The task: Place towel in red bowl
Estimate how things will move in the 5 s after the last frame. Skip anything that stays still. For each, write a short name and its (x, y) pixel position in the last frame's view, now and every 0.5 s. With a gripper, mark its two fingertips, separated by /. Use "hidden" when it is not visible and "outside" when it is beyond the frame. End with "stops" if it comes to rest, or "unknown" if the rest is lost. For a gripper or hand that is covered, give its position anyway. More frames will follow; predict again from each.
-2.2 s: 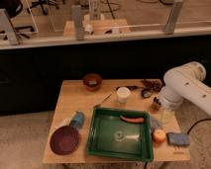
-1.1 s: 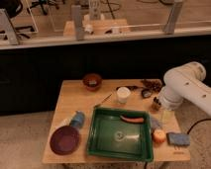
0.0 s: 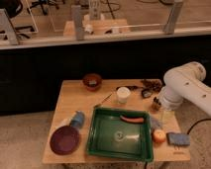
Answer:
robot's right gripper: (162, 123)/(156, 99) (162, 123)/(156, 99) (163, 123)/(156, 100) (158, 129)/(152, 109) (158, 130)/(152, 109) (164, 130)/(158, 107) (163, 130)/(158, 107) (156, 132)/(152, 111) (155, 133)/(151, 112) (156, 132)/(152, 112) (157, 132)/(152, 111)

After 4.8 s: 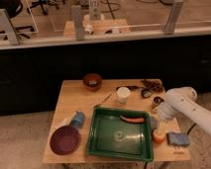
robot's right gripper: (157, 132)/(152, 112) (157, 132)/(152, 111) (155, 128)/(153, 116) (155, 127)/(152, 115) (157, 132)/(152, 111) (157, 129)/(152, 108) (157, 129)/(152, 109) (157, 132)/(152, 112) (157, 133)/(152, 114) (155, 134)/(151, 118) (153, 127)/(151, 123)

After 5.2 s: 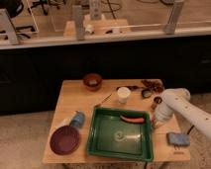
small grey-blue towel: (154, 123) (153, 121) (148, 113) (137, 101) (126, 92) (119, 86) (119, 86) (117, 84) (110, 77) (104, 76) (101, 74)
robot's right gripper: (152, 126)/(152, 124) (154, 125)/(154, 124) (152, 112)/(151, 111) (137, 101)/(137, 100) (128, 90)/(128, 89) (120, 87)/(120, 86) (120, 87)/(120, 86) (120, 85)/(120, 84) (111, 77)/(111, 76) (104, 77)/(104, 76) (103, 75)/(103, 74)

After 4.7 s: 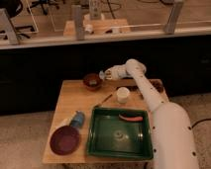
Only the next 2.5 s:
small grey-blue towel: (103, 75) (100, 74) (98, 73) (96, 73) (95, 73) (93, 73)
robot's right gripper: (104, 76)/(104, 75) (102, 75)/(102, 74) (100, 73)/(100, 72) (97, 74)/(97, 72) (98, 74)/(97, 72) (95, 73)/(95, 72)

